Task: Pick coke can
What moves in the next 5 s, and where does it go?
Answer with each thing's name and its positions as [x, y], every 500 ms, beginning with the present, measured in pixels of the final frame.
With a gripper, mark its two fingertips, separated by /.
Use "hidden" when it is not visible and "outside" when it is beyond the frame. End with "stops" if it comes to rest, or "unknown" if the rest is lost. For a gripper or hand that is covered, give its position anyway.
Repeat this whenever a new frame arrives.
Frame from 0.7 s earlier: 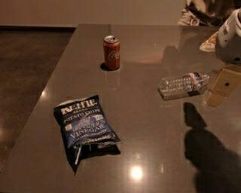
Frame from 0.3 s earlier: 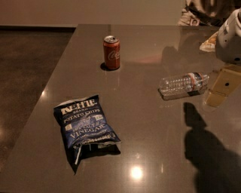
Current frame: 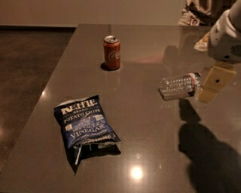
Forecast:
red Coca-Cola can: [112, 53] [112, 53] [112, 53] [112, 53] [112, 53] [112, 53] [111, 53] [109, 53] [108, 53] [107, 49] [107, 44]
robot gripper: [200, 104]/[196, 47] [180, 96]/[182, 46] [159, 80]/[169, 42] [140, 65]/[156, 37] [125, 56]/[143, 33] [116, 59]/[132, 36] [110, 58]/[124, 39] [104, 56]/[116, 41] [98, 53]/[108, 44] [97, 49]/[107, 41] [97, 43]/[108, 35]

